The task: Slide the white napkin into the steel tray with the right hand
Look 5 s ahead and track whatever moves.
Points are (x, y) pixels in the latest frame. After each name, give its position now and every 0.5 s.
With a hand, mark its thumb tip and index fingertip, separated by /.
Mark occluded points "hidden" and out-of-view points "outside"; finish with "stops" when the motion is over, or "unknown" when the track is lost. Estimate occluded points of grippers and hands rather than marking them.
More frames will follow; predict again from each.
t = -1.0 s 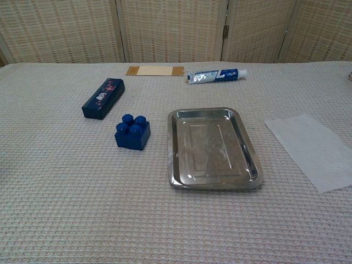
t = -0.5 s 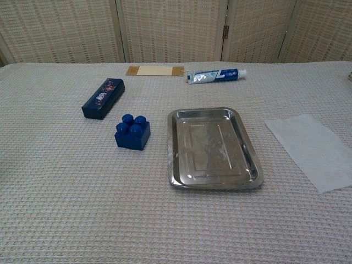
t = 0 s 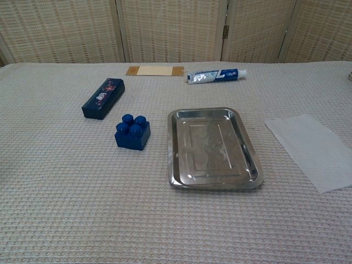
white paper napkin: (315, 151) (315, 151) (315, 151) (315, 151) (317, 152) (320, 150) (313, 116) (284, 90) (232, 115) (208, 128) (205, 134)
right robot hand: outside outside outside (351, 182)/(338, 156) (351, 179)/(335, 155) (351, 174)/(350, 164) (346, 138)/(344, 127) (314, 112)/(312, 102) (255, 133)/(253, 124) (227, 150)/(223, 137) (224, 161)/(213, 133)

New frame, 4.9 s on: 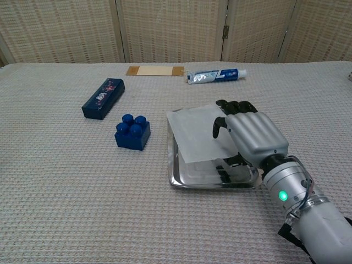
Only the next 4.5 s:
white paper napkin: (205, 133) (206, 141) (205, 141) (204, 140) (208, 140) (210, 141) (215, 145) (213, 148) stops
right robot hand: (224, 160)/(215, 137) (223, 169)/(203, 116) (219, 167)/(200, 118) (211, 166)/(194, 122) (217, 166)/(198, 124) (221, 168)/(199, 125) (227, 166)/(206, 124) (233, 179)/(209, 137) (227, 160)/(204, 114) (306, 130)/(283, 57)

